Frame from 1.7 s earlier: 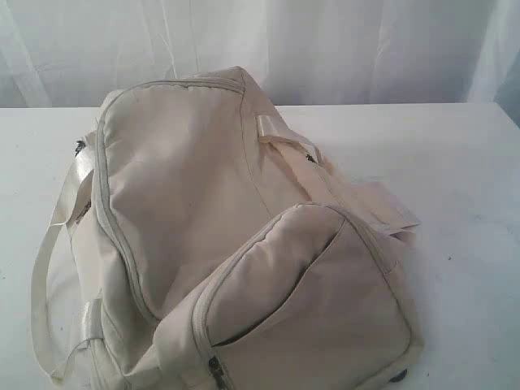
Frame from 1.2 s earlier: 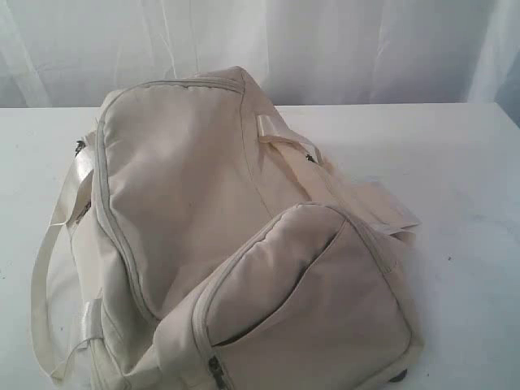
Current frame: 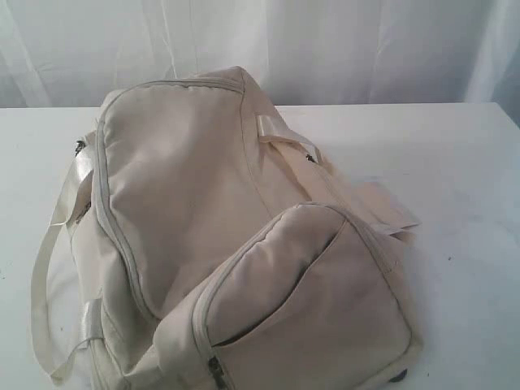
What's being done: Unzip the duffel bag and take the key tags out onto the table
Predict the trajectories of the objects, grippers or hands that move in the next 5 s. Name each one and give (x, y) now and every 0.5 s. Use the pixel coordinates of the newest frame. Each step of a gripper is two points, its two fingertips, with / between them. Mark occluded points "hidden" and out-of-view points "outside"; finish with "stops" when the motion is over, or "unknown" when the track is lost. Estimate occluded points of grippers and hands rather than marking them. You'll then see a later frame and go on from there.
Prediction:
beige duffel bag: (234, 244) (234, 244) (234, 244) (234, 244) (234, 244) (236, 244) (232, 250) (228, 256) (226, 259) stops
robot's left gripper: outside outside/(17, 2) (80, 61)/(123, 84) (98, 82)/(137, 100) (118, 95)/(152, 110) (138, 108)/(142, 109) (90, 103)/(95, 102) (55, 201)/(61, 198) (58, 206)/(74, 202) outside/(31, 101) (50, 59)/(98, 47)
robot's right gripper: outside (488, 285)/(488, 285) (383, 313)/(403, 283) (335, 231)/(377, 179) (273, 241)/(299, 197) (291, 249)/(294, 244) (377, 157)/(383, 153) (420, 128)/(454, 123) (374, 74)/(454, 85) (379, 127)/(455, 148) (349, 141)/(418, 163)

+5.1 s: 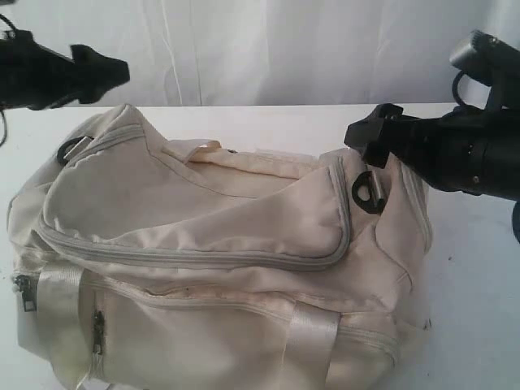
beige duffel bag: (223, 259) (222, 259) (222, 255) (226, 249) (232, 254) (230, 258) (229, 259) (228, 260) (231, 254) (231, 252) (227, 256)
robot's left gripper: (81, 74)/(128, 64) (127, 122)/(152, 118) (127, 108)/(133, 107) (73, 63)/(78, 61) (55, 104)/(61, 102) (54, 106)/(60, 104) (58, 107)/(63, 105) (60, 107)/(65, 106) (51, 105)/(57, 104) (43, 119)/(49, 116) (29, 121)/(48, 112)
robot's right gripper: (348, 138)/(417, 161) (345, 153)/(391, 170) (372, 153)/(377, 154) (428, 136)/(433, 138) (464, 203)/(468, 205) (438, 78)/(498, 115) (378, 126)/(424, 166) (389, 154)/(403, 164) (447, 103)/(464, 108) (458, 120)/(475, 125) (441, 83)/(507, 102)

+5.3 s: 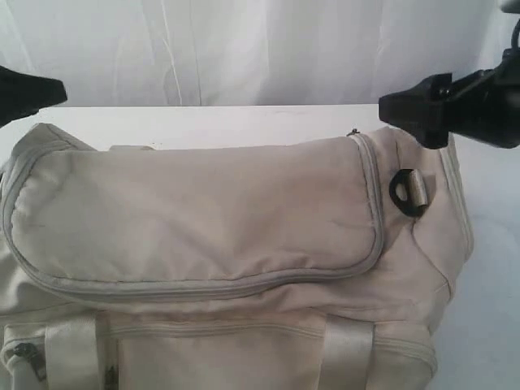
beige duffel bag: (227, 259) (227, 260) (227, 260) (227, 260) (227, 261) (227, 262) (227, 262) (227, 265) (229, 268) stops
robot's left gripper: (41, 108)/(70, 88) (152, 79)/(172, 64) (230, 99)/(274, 106) (262, 137)/(304, 147) (288, 176)/(327, 201) (333, 215)/(369, 259) (319, 153)/(364, 181) (338, 222)/(375, 250) (352, 251)/(382, 281) (356, 264)/(388, 298) (364, 272)/(385, 297)
robot's right gripper: (385, 107)/(449, 99) (371, 125)/(432, 103) (387, 109)/(454, 88) (415, 82)/(489, 72) (391, 114)/(457, 108) (357, 154)/(413, 159) (371, 146)/(418, 153) (388, 149)/(401, 152) (360, 157)/(399, 168) (351, 183)/(389, 191) (361, 223)/(371, 225)

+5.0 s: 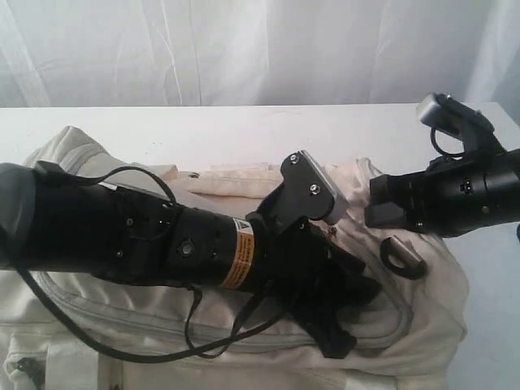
robot's left gripper: (364, 272)/(385, 297) (300, 181)/(322, 202) (306, 201)/(337, 234) (315, 215)/(341, 251) (320, 223)/(346, 256) (328, 234)/(336, 245) (330, 237)/(332, 241) (330, 207)/(333, 210) (354, 228)/(356, 232) (365, 221)/(368, 224) (371, 220)/(375, 224)
robot's right gripper: (361, 223)/(371, 225) (380, 231)/(384, 231) (381, 228)/(386, 228) (380, 225)/(384, 225) (378, 223)/(382, 224) (378, 223)/(382, 223) (378, 223)/(382, 223) (382, 217)/(386, 217) (383, 211)/(387, 212) (368, 192)/(374, 193) (357, 161)/(385, 167)

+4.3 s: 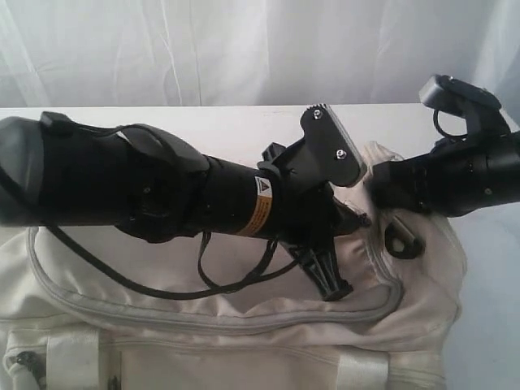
beige duffel bag: (229, 269) (229, 269) (228, 268) (228, 268) (227, 268) (226, 266) (224, 262) (225, 259) stops
robot's left gripper: (359, 225)/(362, 229) (372, 223)/(375, 226) (367, 216)/(370, 219) (367, 215)/(370, 218) (365, 213)/(368, 216) (368, 214)/(371, 217) (411, 259)/(415, 262) (335, 148)/(338, 150) (314, 169)/(353, 199) (323, 175)/(350, 202) (323, 183)/(347, 209)
robot's right gripper: (373, 202)/(378, 202) (358, 177)/(383, 181) (358, 160)/(387, 164) (360, 168)/(389, 169) (347, 171)/(371, 169) (360, 157)/(366, 158) (364, 136)/(370, 137) (365, 123)/(370, 124) stops

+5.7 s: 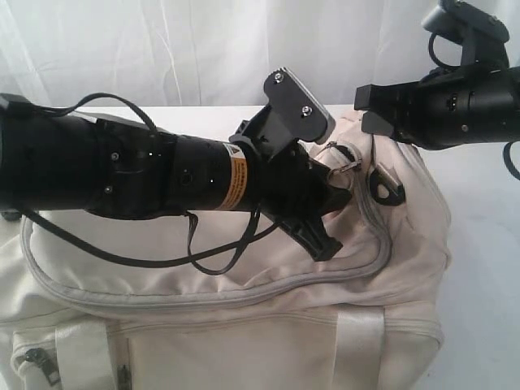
beige duffel bag: (225, 258) (225, 258) (225, 258) (225, 258) (227, 259) (228, 261) (229, 263) (230, 263) (231, 265) stops
robot's left gripper: (333, 179)/(359, 204) (341, 180)/(366, 207) (341, 176)/(355, 190) (344, 179)/(347, 183) (316, 193)/(320, 195) (338, 210)/(342, 212) (344, 216)/(348, 219) (349, 235)/(353, 238) (359, 250)/(363, 254) (362, 260)/(366, 264) (362, 261)/(366, 265)
robot's right gripper: (365, 123)/(370, 124) (365, 123)/(370, 124) (365, 123)/(370, 124) (364, 124)/(369, 125) (358, 116)/(382, 120) (350, 110)/(395, 115) (338, 145)/(372, 109) (364, 152)/(388, 101) (321, 151)/(355, 117) (325, 193)/(352, 164) (335, 187)/(342, 179)

